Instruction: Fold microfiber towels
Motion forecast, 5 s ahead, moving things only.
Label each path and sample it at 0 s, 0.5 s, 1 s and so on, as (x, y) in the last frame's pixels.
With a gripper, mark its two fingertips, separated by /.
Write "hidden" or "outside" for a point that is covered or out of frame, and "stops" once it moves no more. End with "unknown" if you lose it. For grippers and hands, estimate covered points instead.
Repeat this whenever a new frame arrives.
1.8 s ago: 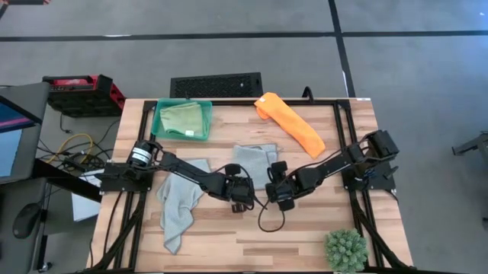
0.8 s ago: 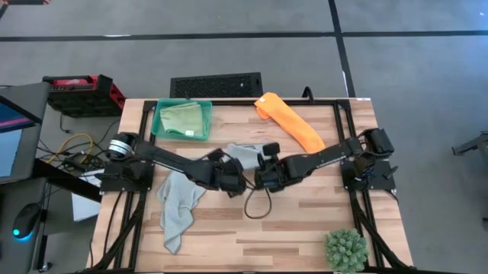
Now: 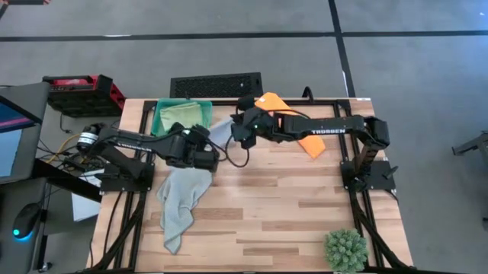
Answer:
small grey microfiber towel: (219, 135) (214, 129) (204, 121) (195, 117) (192, 118) (192, 118) (191, 119) stops
robot's left gripper: (200, 137)/(200, 137) (191, 128)/(192, 128) (179, 122)/(179, 122) (169, 114)/(169, 114) (164, 110)/(164, 110) (167, 111)/(167, 111) (165, 113)/(166, 113) (162, 113)/(162, 113) (160, 117)/(160, 117) (157, 116)/(160, 117) (148, 113)/(153, 114)
robot's right gripper: (233, 114)/(233, 114) (226, 106)/(226, 106) (213, 102)/(213, 101) (204, 93)/(204, 93) (200, 91)/(200, 91) (201, 91)/(201, 91) (203, 88)/(202, 85) (208, 89)/(208, 81) (223, 86)/(224, 77) stops

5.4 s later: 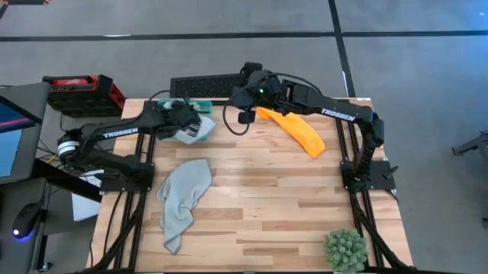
robot's left gripper: (178, 115)/(183, 118) (192, 123)/(196, 126) (189, 118)/(193, 121) (189, 112)/(193, 115) (185, 141)/(189, 145) (181, 141)/(186, 144) (188, 135)/(192, 139) (184, 127)/(189, 130) (189, 132)/(193, 134) (190, 120)/(194, 123) (183, 127)/(187, 130)
robot's right gripper: (232, 93)/(233, 85) (242, 101)/(243, 93) stops

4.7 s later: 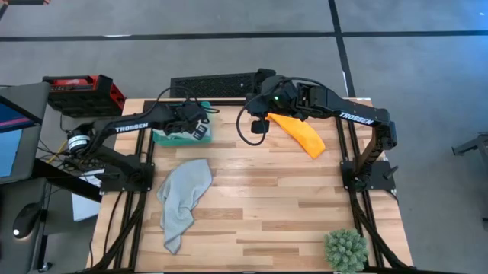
robot's left gripper: (187, 119)/(192, 122) (181, 128)/(185, 131) (185, 114)/(189, 117) (203, 136)/(206, 141) (212, 159)/(215, 165) (216, 159)/(219, 165) stops
robot's right gripper: (244, 103)/(244, 94) (244, 103)/(244, 95) (247, 102)/(248, 93) (281, 138)/(282, 129) (295, 161)/(297, 154) (303, 155)/(307, 150) (302, 154)/(307, 150) (305, 153)/(310, 149) (309, 154)/(314, 150) (309, 154)/(312, 153) (308, 156)/(308, 156)

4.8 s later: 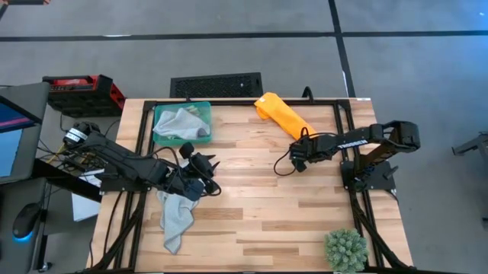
orange microfiber towel: (291, 124) (288, 132) (285, 141) (285, 151) (285, 158) (285, 158) (285, 159) (284, 162) stops
robot's left gripper: (216, 156)/(220, 161) (217, 159)/(220, 164) (226, 170)/(229, 175) (243, 167)/(245, 173) (266, 163)/(266, 169) (283, 171)/(283, 176) (283, 167)/(282, 173) (277, 151)/(277, 157) (274, 142)/(274, 147) (273, 144)/(272, 149) (271, 144)/(271, 144)
robot's right gripper: (309, 154)/(310, 153) (301, 165)/(301, 164) (289, 182)/(289, 182) (293, 196)/(293, 196) (295, 194)/(296, 194) (295, 195)/(295, 195) stops

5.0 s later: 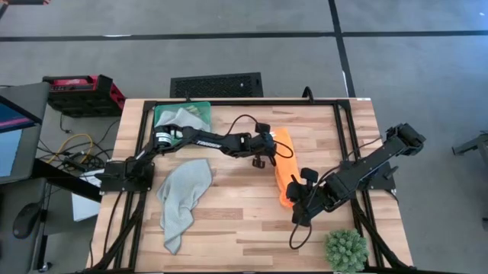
orange microfiber towel: (284, 165) (275, 155) (265, 145) (261, 126) (262, 117) (259, 139) (253, 167) (249, 191) (249, 196) stops
robot's left gripper: (271, 144)/(271, 144) (263, 141)/(263, 141) (253, 129)/(253, 129) (240, 102)/(240, 102) (231, 103)/(231, 103) (226, 150)/(226, 150) (216, 189)/(216, 189) (213, 213)/(213, 213) stops
robot's right gripper: (292, 197)/(292, 197) (302, 182)/(302, 182) (303, 152)/(303, 151) (305, 108)/(305, 108) (305, 105)/(306, 105) (302, 152)/(302, 151) (295, 197)/(295, 196) (301, 215)/(301, 214) (299, 214)/(299, 213) (292, 224)/(292, 220) (286, 226)/(284, 215)

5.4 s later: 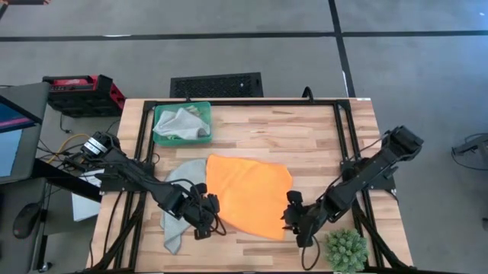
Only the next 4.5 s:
orange microfiber towel: (249, 196) (249, 196) (249, 196) (249, 196) (249, 195) (250, 191) (252, 186) (254, 180) (260, 166) (270, 137)
robot's left gripper: (214, 214)/(214, 214) (214, 214)/(214, 214) (214, 213)/(214, 213) (215, 213)/(215, 213) (214, 213)/(214, 213) (216, 209)/(216, 209) (218, 185)/(218, 185) (220, 174)/(220, 174) (233, 151)/(233, 151) (234, 114)/(234, 114)
robot's right gripper: (283, 228)/(281, 219) (281, 238)/(278, 229) (279, 230)/(277, 221) (278, 229)/(276, 221) (277, 225)/(277, 224) (279, 219)/(279, 219) (285, 195)/(285, 195) (289, 186)/(289, 186) (297, 162)/(297, 161) (307, 127)/(308, 127)

